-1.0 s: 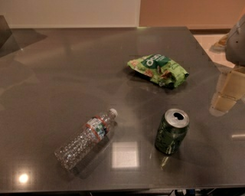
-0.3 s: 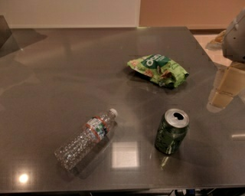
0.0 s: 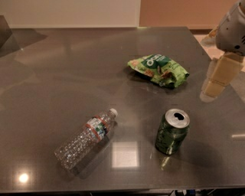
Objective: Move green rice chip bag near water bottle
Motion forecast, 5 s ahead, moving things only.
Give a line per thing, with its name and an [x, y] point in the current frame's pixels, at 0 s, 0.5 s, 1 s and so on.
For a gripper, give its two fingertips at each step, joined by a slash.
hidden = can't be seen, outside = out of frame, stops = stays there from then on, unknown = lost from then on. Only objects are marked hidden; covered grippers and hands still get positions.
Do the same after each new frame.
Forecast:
green rice chip bag: [159, 71] [159, 71] [159, 71] [159, 71] [159, 71] [159, 71] [160, 70] [155, 72] [146, 77] [132, 87] [122, 95]
robot gripper: [206, 99]/[202, 43] [187, 83]/[192, 38] [168, 73]/[183, 38] [164, 74]/[182, 43] [162, 74]/[184, 48] [162, 76]/[181, 56] [165, 76]/[176, 66] [162, 78]/[168, 72] [154, 82]/[159, 77] [143, 92]/[148, 87] [134, 101]/[139, 95]

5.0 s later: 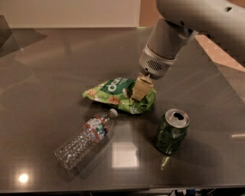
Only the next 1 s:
green rice chip bag: [122, 95] [116, 98] [114, 102]
clear plastic water bottle: [86, 139] [84, 143] [81, 147]
robot gripper: [134, 101]/[139, 95] [130, 104]/[136, 96] [129, 108]/[139, 91]

